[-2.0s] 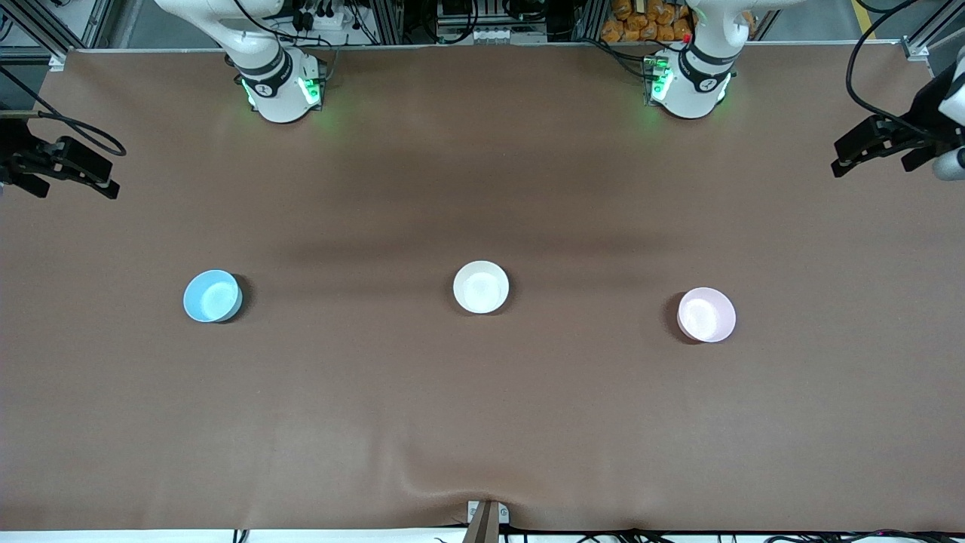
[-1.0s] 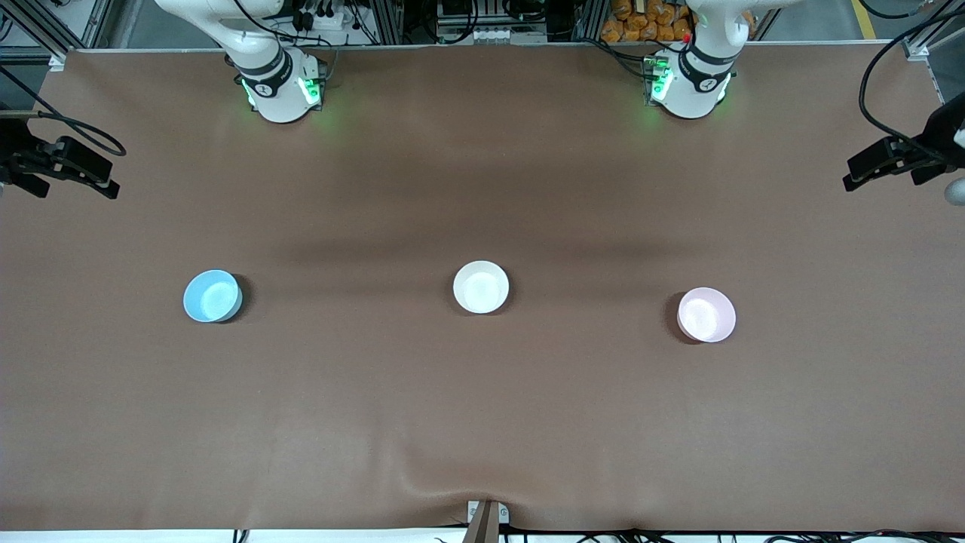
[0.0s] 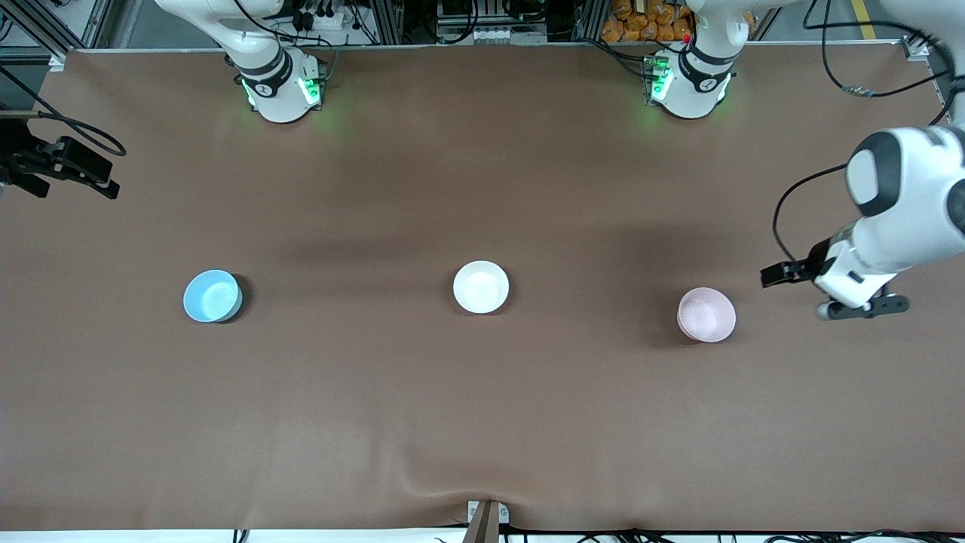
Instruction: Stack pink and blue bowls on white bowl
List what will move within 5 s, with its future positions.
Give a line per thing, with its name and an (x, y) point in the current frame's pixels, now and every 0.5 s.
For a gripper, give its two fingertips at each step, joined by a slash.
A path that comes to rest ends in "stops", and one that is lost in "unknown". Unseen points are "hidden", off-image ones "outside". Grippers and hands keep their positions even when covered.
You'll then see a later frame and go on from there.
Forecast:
pink bowl: (706, 314) (706, 314) (706, 314) (706, 314) (706, 310) (683, 298) (613, 292) (542, 280) (497, 271) (480, 270) (479, 277)
robot's left gripper: (766, 283)/(811, 277) (734, 300)/(775, 297) (722, 308)/(753, 305) (721, 309)/(737, 307) (732, 310)/(733, 310) (709, 297)/(710, 297) (644, 291)/(645, 291) (563, 280)/(564, 280) (515, 264)/(516, 263) (505, 269)/(506, 269) (502, 273)/(503, 273)

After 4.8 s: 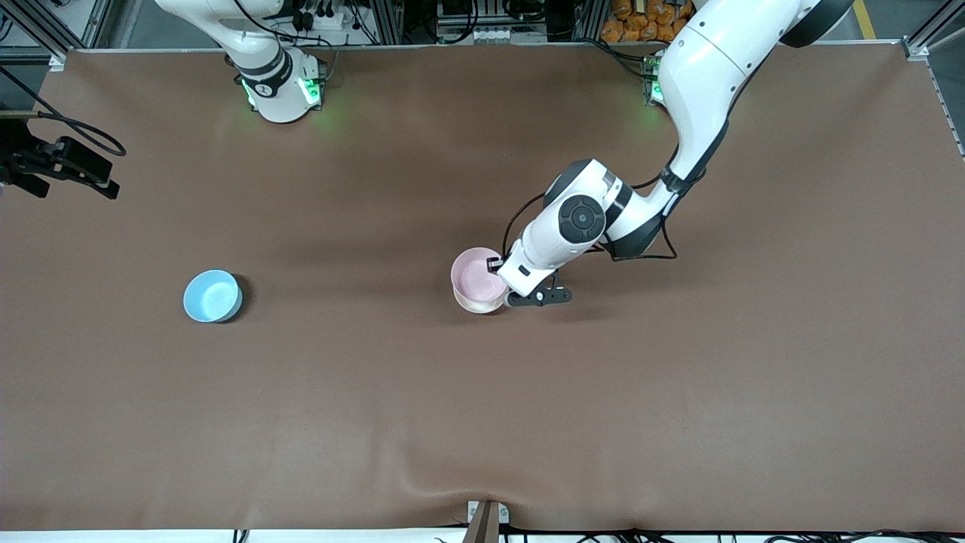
blue bowl: (213, 296) (213, 296) (213, 296) (213, 296) (213, 296) (213, 296) (213, 296) (213, 296) (214, 296) (216, 294) (259, 299)
robot's left gripper: (504, 273)/(505, 273) (502, 274)/(505, 274) (498, 284)/(527, 281) (602, 279)/(648, 267) (708, 237)/(759, 222) (799, 209)/(855, 194) (806, 190)/(865, 175) (814, 180)/(875, 168) (817, 180)/(879, 168) stops
robot's right gripper: (49, 192)/(113, 193) (49, 192)/(113, 193) (49, 192)/(113, 193) (62, 216)/(122, 219) (103, 266)/(153, 269) (125, 286)/(168, 283) (161, 298)/(189, 293) (176, 300)/(189, 298) (182, 300)/(187, 299) (187, 298)/(188, 298) (218, 297)/(219, 297)

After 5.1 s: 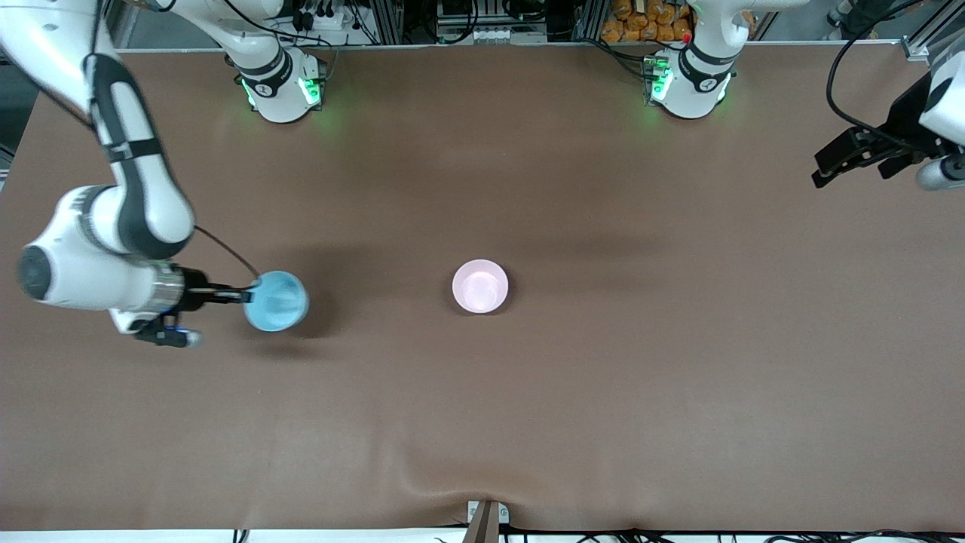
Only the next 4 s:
blue bowl: (276, 302) (363, 297) (414, 291) (464, 286) (478, 282) stops
robot's left gripper: (817, 183)/(878, 174) (816, 185)/(877, 177) (813, 185)/(873, 177) (812, 181)/(872, 172) (807, 179)/(867, 172) (802, 178)/(863, 171) (799, 177)/(860, 170) stops
robot's right gripper: (248, 297)/(249, 297) (339, 284)/(339, 284) (391, 274)/(392, 274) (445, 269)/(445, 269) (457, 265)/(457, 265) (455, 270)/(456, 271) (441, 262)/(461, 279) (340, 294)/(377, 318) (218, 316)/(265, 319)

